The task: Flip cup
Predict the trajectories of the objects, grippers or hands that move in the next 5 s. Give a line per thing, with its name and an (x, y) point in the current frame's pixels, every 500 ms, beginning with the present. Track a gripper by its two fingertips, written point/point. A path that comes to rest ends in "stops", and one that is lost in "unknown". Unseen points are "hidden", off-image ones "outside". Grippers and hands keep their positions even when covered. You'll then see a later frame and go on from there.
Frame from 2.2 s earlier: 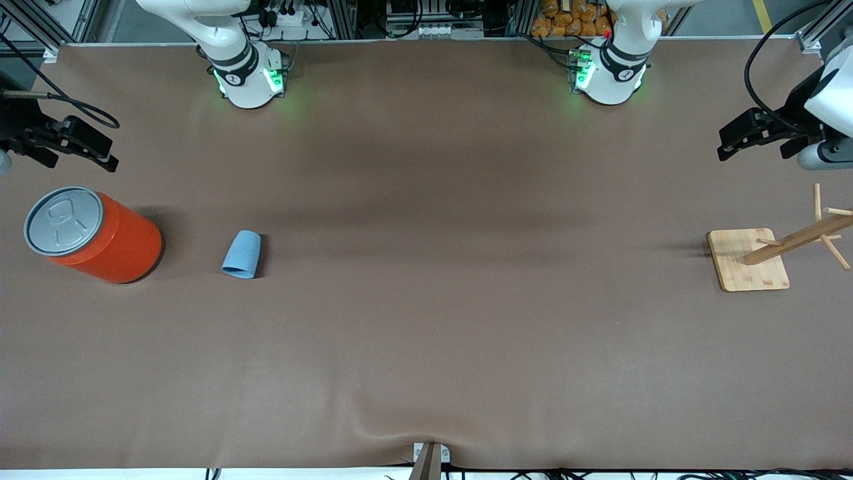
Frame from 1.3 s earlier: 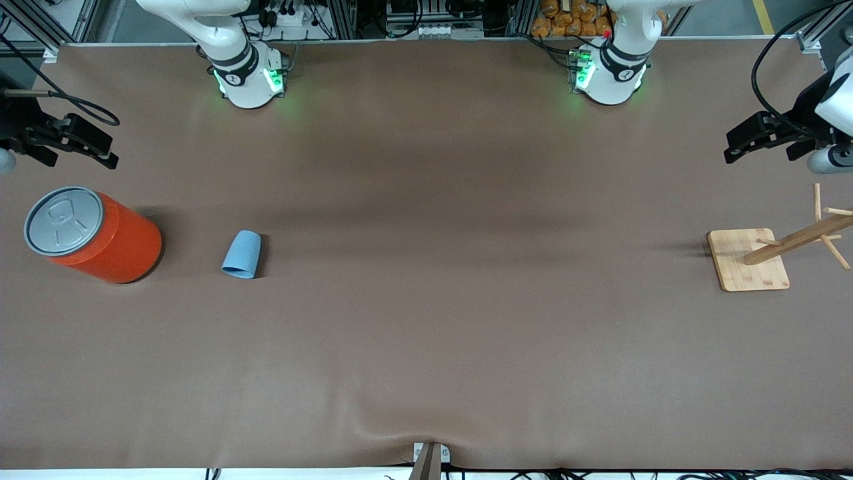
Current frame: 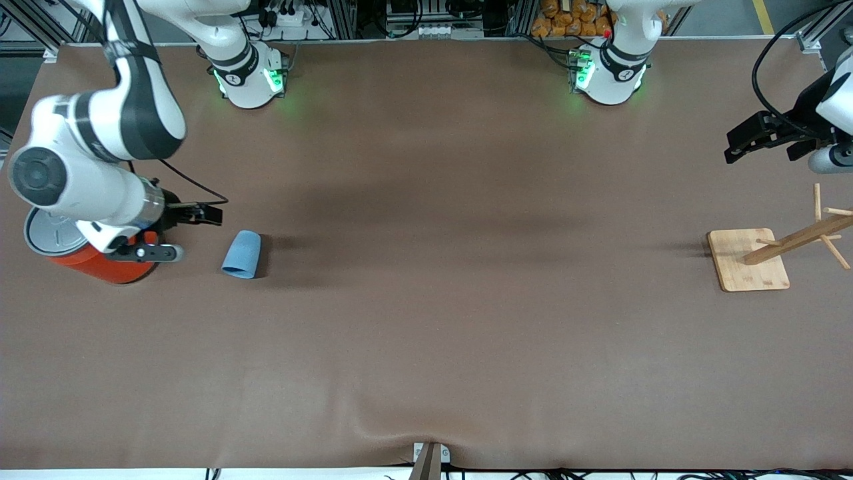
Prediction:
blue cup: (243, 255) (243, 255) (243, 255) (250, 255) (283, 255) (374, 249) (433, 227) (457, 214) stops
robot's left gripper: (729, 159)/(786, 156) (729, 159)/(787, 156) (729, 159)/(787, 156) (730, 159)/(787, 156) (730, 159)/(787, 156) (730, 159)/(787, 156) (730, 159)/(788, 156) (730, 159)/(788, 156) (721, 172)/(776, 170) (679, 210)/(726, 211) (640, 225)/(684, 228)
robot's right gripper: (175, 220)/(216, 220) (211, 237)/(247, 237) (225, 251)/(259, 250) (230, 256)/(258, 254) (260, 263)/(290, 253) (369, 253)/(391, 229) (431, 242)/(434, 214) (458, 227)/(456, 201) (462, 228)/(460, 204) (460, 231)/(459, 203) (457, 226)/(458, 195)

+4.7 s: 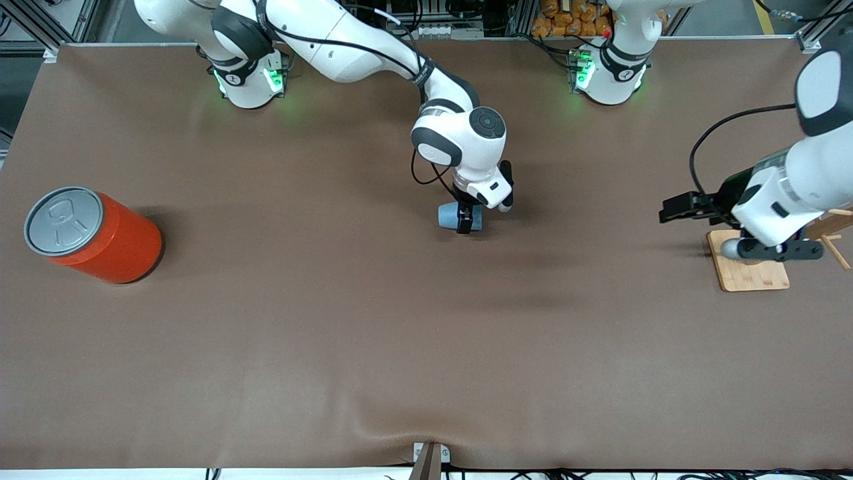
robot's left gripper: (662, 218)/(707, 220) (625, 228)/(667, 232) (588, 240)/(622, 242) (539, 242)/(561, 236) (522, 238)/(538, 229) (514, 220)/(526, 213) (507, 210)/(512, 207) (485, 207)/(491, 206) (474, 205)/(481, 204) (464, 204)/(469, 203) (465, 213)/(465, 213)
robot's right gripper: (460, 232)/(460, 202) (457, 217)/(459, 186) (402, 253)/(418, 218) (284, 302)/(315, 269) (194, 282)/(241, 264) (92, 225)/(143, 230) (53, 157)/(106, 164) (43, 166)/(96, 174) (41, 164)/(94, 173) stops

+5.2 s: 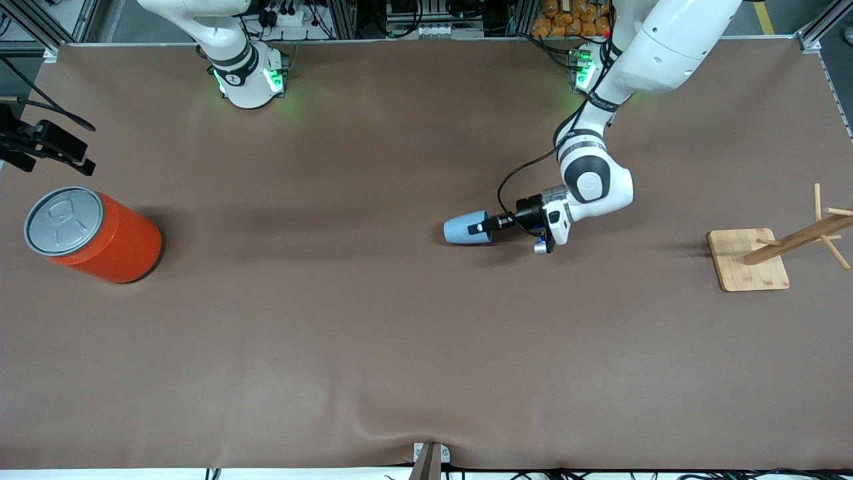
blue cup: (468, 228) (504, 249) (580, 266) (627, 275) (639, 275) (652, 275) stops
robot's left gripper: (468, 230)/(469, 230) (505, 252)/(506, 252) (573, 270)/(574, 269) (615, 278)/(617, 277) (637, 281)/(639, 280) (641, 282)/(643, 281) (637, 289)/(657, 283) (650, 303)/(687, 291) (656, 294)/(697, 280) (667, 262)/(712, 246) (687, 222)/(736, 208)

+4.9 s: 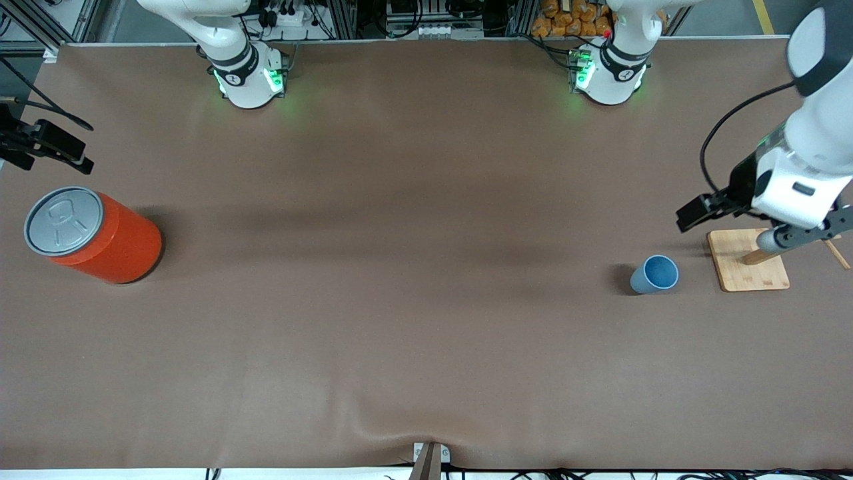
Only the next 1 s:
robot's left gripper: (682, 228)/(729, 213) (724, 204)/(780, 198) (725, 177)/(784, 171)

